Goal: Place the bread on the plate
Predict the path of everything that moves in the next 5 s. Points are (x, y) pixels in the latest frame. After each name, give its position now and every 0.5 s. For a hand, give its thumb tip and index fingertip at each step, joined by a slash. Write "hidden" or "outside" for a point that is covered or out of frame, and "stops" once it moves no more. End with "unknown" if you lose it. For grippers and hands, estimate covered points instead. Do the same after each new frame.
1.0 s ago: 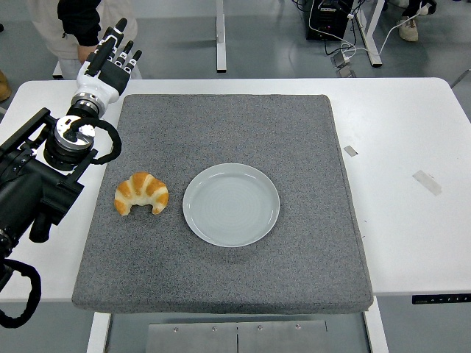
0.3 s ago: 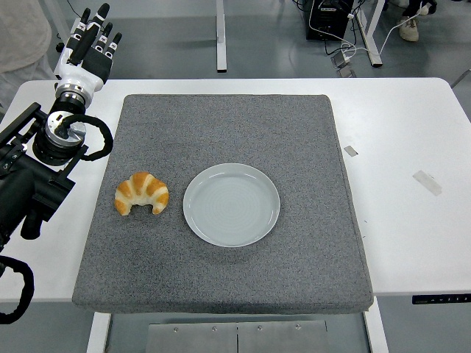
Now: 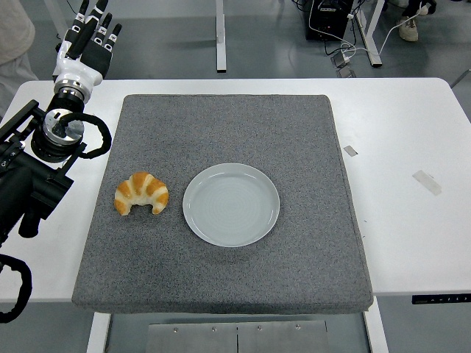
croissant: (141, 192) (141, 192) (141, 192) (141, 192) (141, 192) (141, 192) (141, 192) (137, 194) (140, 180) (161, 133) (178, 86)
black and white robot hand: (104, 0)/(87, 0) (165, 49)/(151, 9) (162, 148)/(182, 90) (146, 178)/(181, 128) (136, 201)/(181, 158) (132, 211)/(179, 172) (133, 212)/(175, 178) (137, 206)/(165, 191) (141, 192)/(167, 177) (164, 142)/(186, 122) (181, 98)/(207, 76)

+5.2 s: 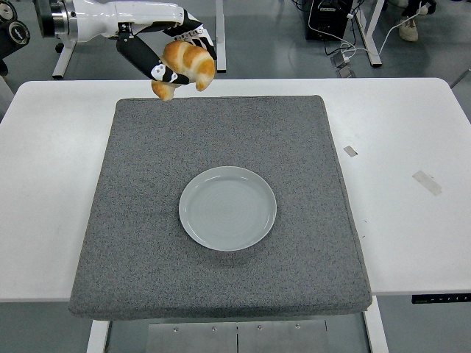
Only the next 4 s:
croissant: (185, 68) (235, 106) (247, 164) (232, 197) (227, 204) stops
black and white robot hand: (188, 81)/(215, 59) (237, 120)/(268, 102) (249, 176)/(279, 164) (234, 208)/(261, 198) (229, 216)/(255, 205) (225, 217)/(261, 195) (230, 212)/(273, 170) (236, 136)/(242, 78) (183, 82)/(163, 50)

